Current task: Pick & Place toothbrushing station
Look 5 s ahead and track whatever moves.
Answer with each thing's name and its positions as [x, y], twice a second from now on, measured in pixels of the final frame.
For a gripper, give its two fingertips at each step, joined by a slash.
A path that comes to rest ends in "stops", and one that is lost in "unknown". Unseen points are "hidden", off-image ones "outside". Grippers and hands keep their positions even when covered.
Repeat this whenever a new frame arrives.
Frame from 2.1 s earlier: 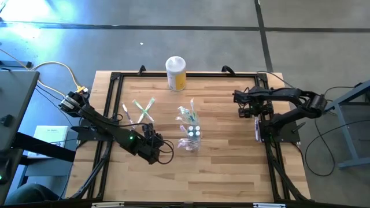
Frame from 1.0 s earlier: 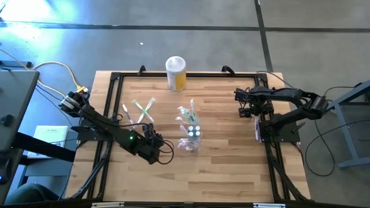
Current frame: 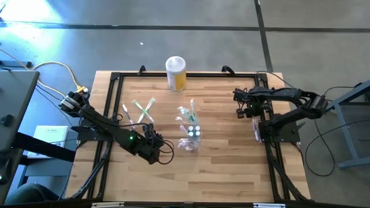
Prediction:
purple wrapped toothbrush: [255, 126] [255, 127] [246, 124] [234, 123] [220, 123] [214, 122] [208, 119] [200, 115] [192, 113] stops
robot's right gripper: [253, 117]/[255, 117] [253, 117]/[253, 116] [244, 110]/[245, 110] [229, 113]/[229, 113] [213, 123]/[213, 123] [209, 125]/[209, 125] [205, 118]/[205, 118] [197, 113]/[197, 113] [193, 114]/[194, 114] stops

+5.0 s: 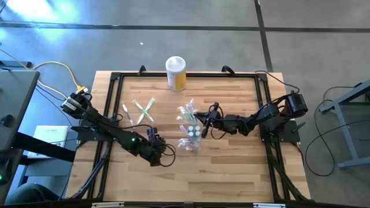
robot's left gripper: [164, 142]/[165, 150] [164, 142]/[165, 150] [164, 142]/[165, 150] [164, 142]/[165, 150] [159, 136]/[160, 145] [154, 124]/[152, 132] [152, 110]/[151, 118] [153, 112]/[150, 119] [153, 114]/[150, 121] [152, 116]/[149, 123] [151, 113]/[149, 120]
robot's right gripper: [194, 114]/[194, 114] [194, 114]/[194, 114] [194, 116]/[195, 114] [195, 119]/[198, 112] [200, 121]/[204, 114] [200, 122]/[204, 115] [202, 124]/[206, 117] stops

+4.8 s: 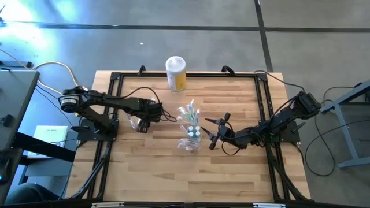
green wrapped toothbrush: hidden [143, 110] hidden hidden hidden [142, 118] [147, 134] [154, 156] [158, 161] [165, 161] [171, 158]
purple wrapped toothbrush: [128, 116] [128, 116] [127, 118] [125, 122] [124, 126] stops
robot's left gripper: [151, 115]/[149, 122] [150, 112]/[148, 119] [149, 114]/[147, 120] [148, 118]/[148, 118] [150, 118]/[150, 118] [156, 117]/[156, 118] [157, 133]/[157, 133] [160, 158]/[160, 158] [162, 161]/[162, 161] [170, 162]/[169, 162] [178, 159]/[178, 160]
robot's right gripper: [201, 127]/[205, 120] [201, 127]/[205, 120] [201, 127]/[205, 120] [201, 127]/[205, 120] [201, 127]/[205, 120] [201, 127]/[205, 120] [201, 127]/[205, 120] [200, 147]/[201, 138] [192, 160]/[190, 151] [190, 162]/[188, 151] [189, 162]/[186, 150]

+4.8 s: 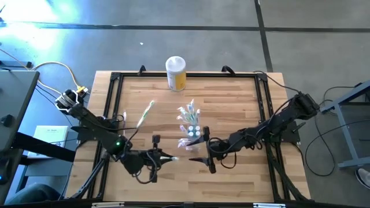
green wrapped toothbrush: [170, 159] [172, 157] [174, 155] [175, 155] [176, 156] [179, 157] [187, 160] [195, 163] [202, 149] [199, 145] [196, 140]
robot's left gripper: [175, 158]/[175, 159] [179, 159]/[179, 159] [178, 158]/[178, 158] [181, 155]/[181, 155] [181, 155]/[181, 155] [181, 155]/[181, 158] [180, 154]/[180, 162] [176, 155]/[176, 162] [174, 158]/[172, 165] [174, 158]/[172, 165] [171, 159]/[169, 166]
robot's right gripper: [189, 159]/[187, 147] [185, 163]/[182, 151] [182, 166]/[179, 154] [182, 164]/[178, 152] [180, 158]/[179, 154] [180, 157]/[179, 156] [184, 163]/[184, 162] [193, 160]/[193, 159] [203, 146]/[203, 145] [199, 132]/[199, 132] [195, 135]/[195, 135]

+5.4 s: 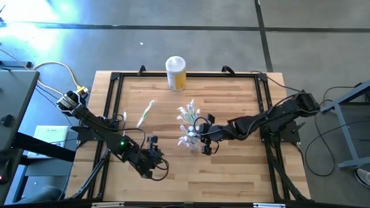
robot's left gripper: [164, 155]/[163, 162] [162, 151]/[161, 158] [158, 145]/[157, 151] [158, 145]/[157, 152] [140, 122]/[141, 128] [144, 110]/[145, 115] [140, 109]/[144, 112] [144, 109]/[148, 112] [145, 111]/[148, 114] [145, 114]/[145, 114] [146, 109]/[146, 109]
robot's right gripper: [194, 137]/[194, 135] [193, 138]/[195, 129] [199, 144]/[199, 134] [207, 164]/[203, 153] [202, 155]/[200, 145] [203, 155]/[201, 145] [203, 155]/[202, 145] [203, 155]/[201, 145] [203, 155]/[202, 145] [204, 155]/[202, 145] [206, 162]/[203, 152]

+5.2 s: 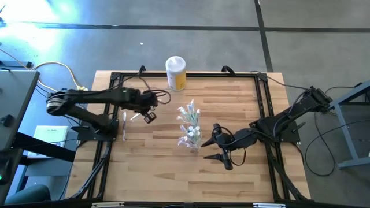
green wrapped toothbrush: [143, 112] [154, 124] [169, 159] [173, 159] [176, 159] [180, 158] [180, 160] [189, 170] [205, 145] [202, 119] [195, 112]
robot's left gripper: [148, 107]/[148, 107] [154, 125]/[154, 126] [170, 159]/[170, 159] [174, 159]/[174, 159] [179, 155]/[179, 155] [179, 157]/[179, 159] [177, 163]/[176, 167] [173, 161]/[172, 165] [166, 155]/[165, 159] [160, 141]/[160, 145] [156, 136]/[156, 139]
robot's right gripper: [204, 158]/[202, 148] [198, 152]/[196, 141] [183, 155]/[181, 144] [180, 164]/[177, 153] [179, 161]/[177, 154] [178, 158]/[178, 157] [179, 160]/[178, 160] [186, 173]/[185, 173] [203, 148]/[203, 147] [198, 114]/[198, 114] [197, 109]/[197, 109]

